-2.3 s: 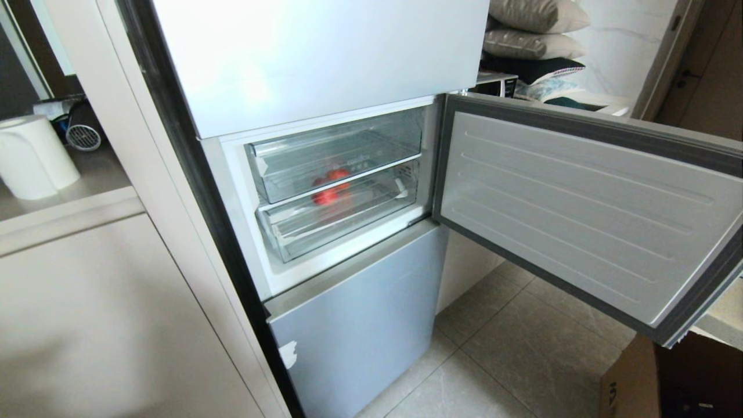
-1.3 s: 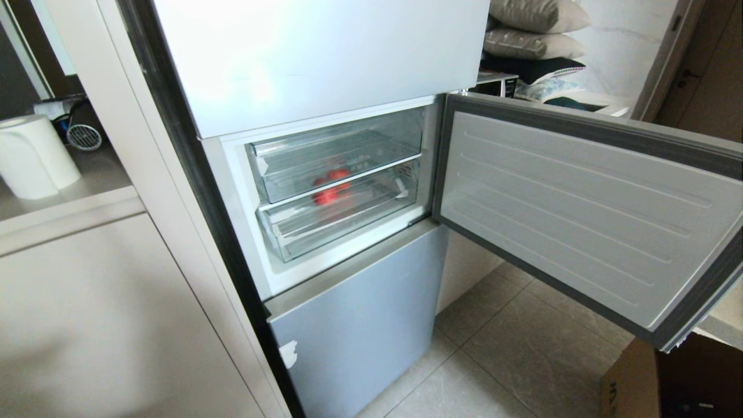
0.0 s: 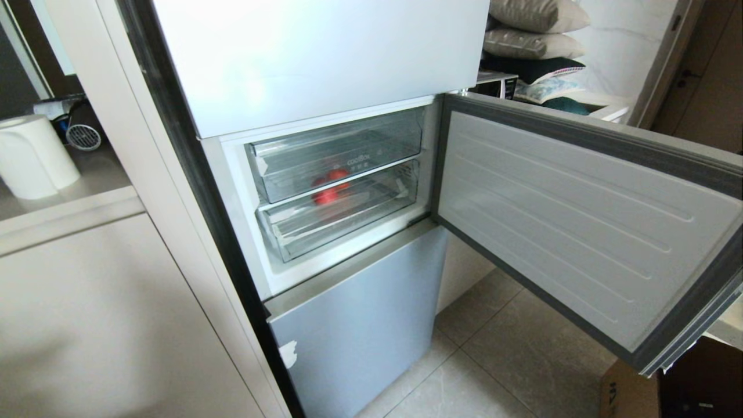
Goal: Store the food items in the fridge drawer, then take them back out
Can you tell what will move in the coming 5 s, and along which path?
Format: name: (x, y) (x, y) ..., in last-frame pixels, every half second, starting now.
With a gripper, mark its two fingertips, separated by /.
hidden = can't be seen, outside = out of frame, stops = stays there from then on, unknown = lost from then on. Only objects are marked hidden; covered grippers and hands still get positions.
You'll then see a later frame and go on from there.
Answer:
silver fridge door: (594, 221) (588, 233) (578, 241) (554, 247) (511, 253) (389, 234) (347, 207) (340, 201) stops
robot's right gripper: outside outside outside (623, 202)/(624, 203) (529, 211)/(529, 212) (411, 199)/(412, 199) (372, 218)/(372, 218) (447, 227)/(448, 227) (646, 290)/(647, 291) outside outside

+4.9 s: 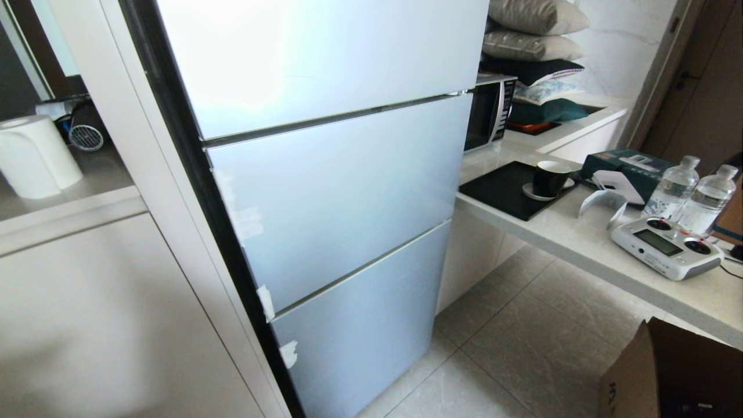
robot's left gripper: outside outside outside outside (22, 258)/(22, 256) (115, 221)/(115, 218) (155, 178)/(155, 176) (180, 173)/(180, 172) (192, 169)/(193, 167) (209, 170)/(210, 169) (220, 177)/(221, 175)

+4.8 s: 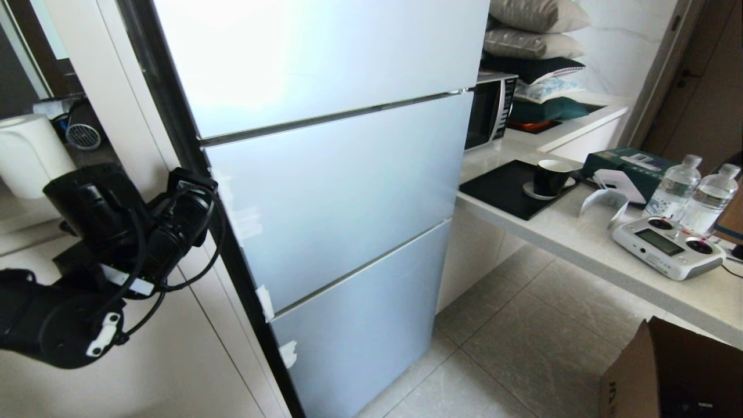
silver fridge door: (340, 201) (340, 201) (340, 201) (340, 201) (340, 201) (343, 201) (347, 206) (357, 216) stops
robot's left gripper: (215, 175)/(215, 173) (221, 179)/(222, 178) (222, 180)/(222, 179) (207, 182)/(207, 181) (212, 181)/(212, 180) (233, 181)/(234, 179) (235, 190)/(236, 189) (248, 208)/(249, 206) (291, 255)/(292, 254) (168, 190)/(169, 189) (193, 181)/(194, 179)

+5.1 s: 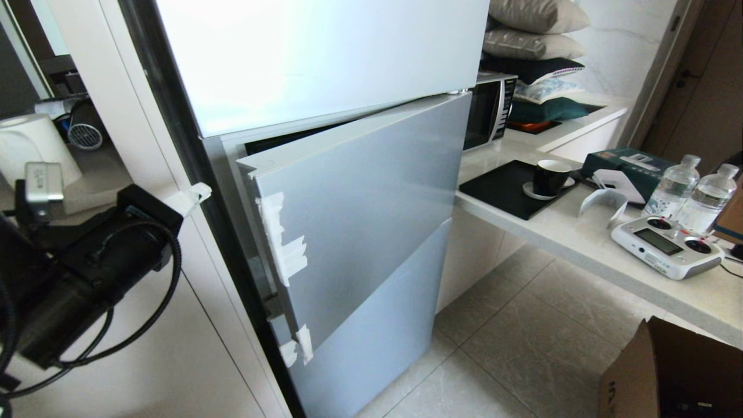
silver fridge door: (360, 218) (360, 218) (467, 249) (573, 227) (594, 211) (592, 223) (588, 232) (582, 238) (579, 242) (581, 241) (583, 238)
robot's left gripper: (202, 181)/(203, 179) (255, 174)/(256, 173) (316, 222)/(317, 221) (232, 208)/(234, 207) outside outside outside stops
robot's right gripper: outside outside outside outside outside outside outside outside (651, 305)/(652, 305) (631, 309)/(632, 308) (664, 304)/(665, 304)

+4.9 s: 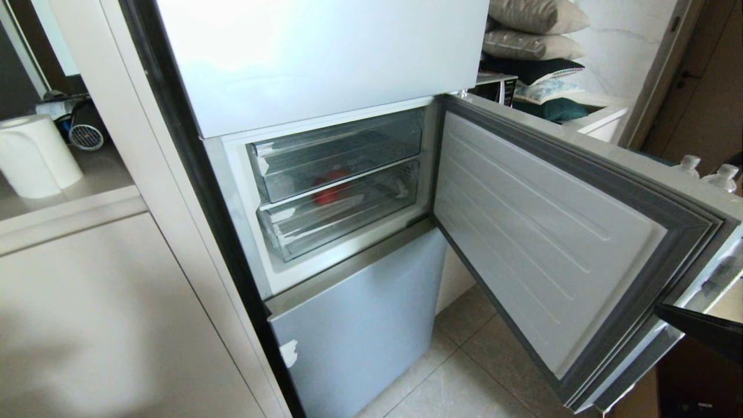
silver fridge door: (583, 239) (587, 234) (592, 226) (594, 210) (594, 208) (594, 211) (594, 211) (594, 211) (594, 211) (606, 213) (620, 215)
robot's right gripper: (657, 304)/(658, 303) (724, 288)/(725, 288) (706, 250)/(707, 250) (710, 238)/(712, 239) (717, 239)/(718, 239) (724, 237)/(725, 237) (666, 224)/(668, 224) (563, 239)/(564, 239) (481, 240)/(482, 239) (449, 226)/(450, 225) (450, 239)/(451, 238)

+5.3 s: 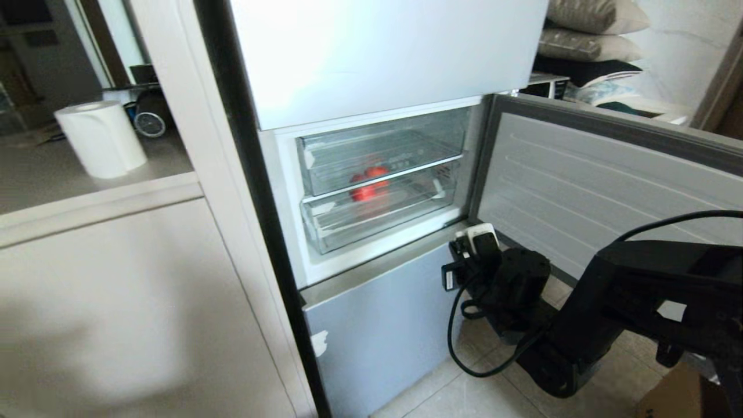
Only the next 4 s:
silver fridge door: (627, 216) (671, 225) (702, 232) stops
robot's right gripper: (451, 241)/(452, 240) (455, 242)/(456, 241) (470, 230)/(471, 230) (502, 190)/(504, 190) (546, 170)/(548, 170) (563, 156)/(564, 156) (574, 156)/(575, 156) (522, 178)/(524, 178) (502, 184)/(503, 184)

